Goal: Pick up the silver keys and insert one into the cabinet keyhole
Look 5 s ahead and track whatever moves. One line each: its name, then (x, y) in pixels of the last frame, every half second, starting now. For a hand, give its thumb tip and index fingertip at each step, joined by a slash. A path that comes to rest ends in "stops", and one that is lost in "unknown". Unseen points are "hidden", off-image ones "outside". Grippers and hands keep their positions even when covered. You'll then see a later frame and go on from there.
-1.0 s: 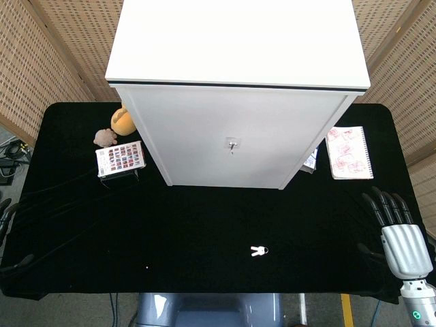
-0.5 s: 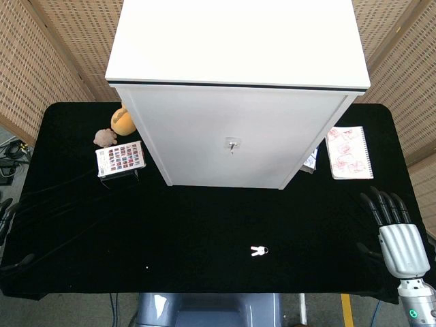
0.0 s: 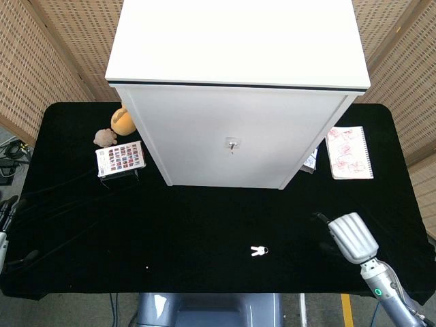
silver keys on a ring: (260, 251) (260, 251) (260, 251) (260, 251) (260, 251) (258, 254) (257, 253) (258, 244) (255, 230) hidden (238, 176)
right robot hand: (321, 245)/(313, 215) (275, 256)/(265, 240) (267, 256)/(260, 247) (266, 254)/(261, 248) (264, 253)/(259, 248) (263, 252)/(258, 248) (262, 250)/(258, 246) (259, 245)/(255, 240) (255, 220)/(250, 213) (250, 183)/(244, 175) (237, 171)/(231, 163)

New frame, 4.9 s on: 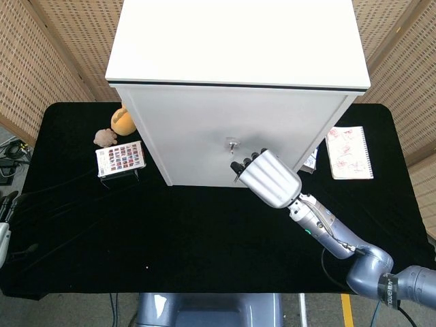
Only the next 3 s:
silver keys on a ring: (238, 176) hidden hidden hidden (226, 157) (229, 156) (231, 155)
right robot hand: (238, 172)/(232, 164) (230, 163)/(223, 156) (229, 161)/(223, 153) (232, 157)/(226, 151) (232, 157)/(228, 150) (238, 161)/(233, 153) (307, 172)/(299, 157)

